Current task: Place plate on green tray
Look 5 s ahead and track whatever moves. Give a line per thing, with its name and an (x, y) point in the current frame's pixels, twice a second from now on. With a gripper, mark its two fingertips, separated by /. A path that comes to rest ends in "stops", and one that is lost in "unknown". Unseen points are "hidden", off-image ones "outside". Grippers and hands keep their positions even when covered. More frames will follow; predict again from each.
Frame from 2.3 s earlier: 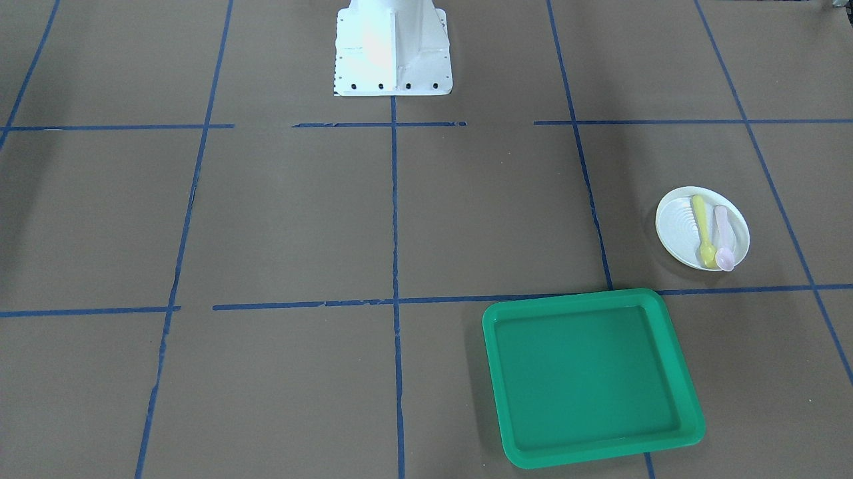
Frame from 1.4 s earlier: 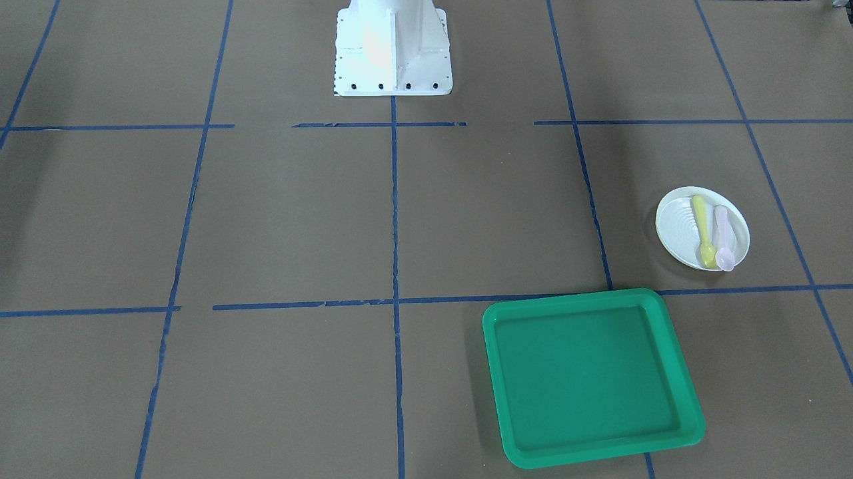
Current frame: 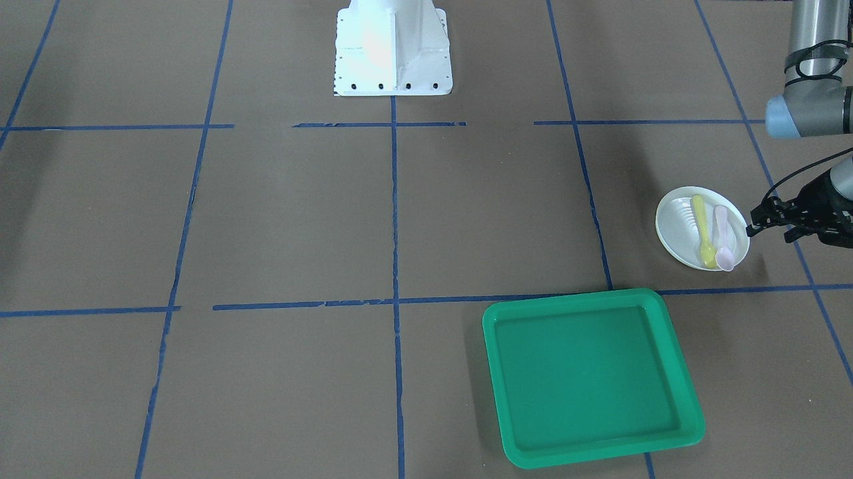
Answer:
white plate: (702, 229) (702, 229) (702, 229) (702, 229) (700, 223) (695, 211) (701, 202) (690, 231) (648, 300) (607, 366) (596, 367)
yellow spoon: (704, 232) (704, 232) (704, 232) (704, 232) (701, 226) (697, 215) (702, 206) (692, 235) (648, 304) (606, 370) (593, 370)
pink spoon: (724, 239) (724, 239) (724, 239) (724, 239) (721, 233) (715, 221) (721, 212) (711, 240) (667, 304) (623, 365) (610, 366)
robot's left gripper: (784, 238)/(748, 232) (768, 240)/(738, 234) (757, 239)/(736, 235) (751, 238)/(732, 234) (743, 234)/(729, 231) (732, 218)/(731, 218) (741, 205)/(740, 205) (730, 234)/(729, 234) (680, 296)/(679, 296) (642, 333)/(641, 334) (632, 338)/(631, 339)

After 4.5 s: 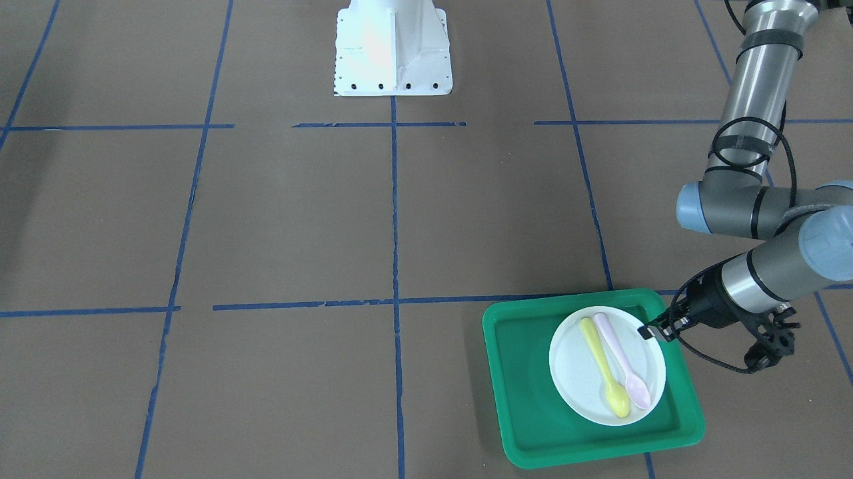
white plate: (608, 366) (596, 367) (588, 369) stops
yellow spoon: (606, 370) (593, 370) (584, 370) stops
pink spoon: (624, 365) (611, 366) (601, 367) stops
robot's left gripper: (643, 332)/(642, 333) (632, 339)/(632, 339) (633, 320)/(617, 332) (653, 308)/(626, 326) (683, 276)/(649, 285) (765, 261)/(711, 258) outside/(788, 238) outside/(841, 204) outside outside outside

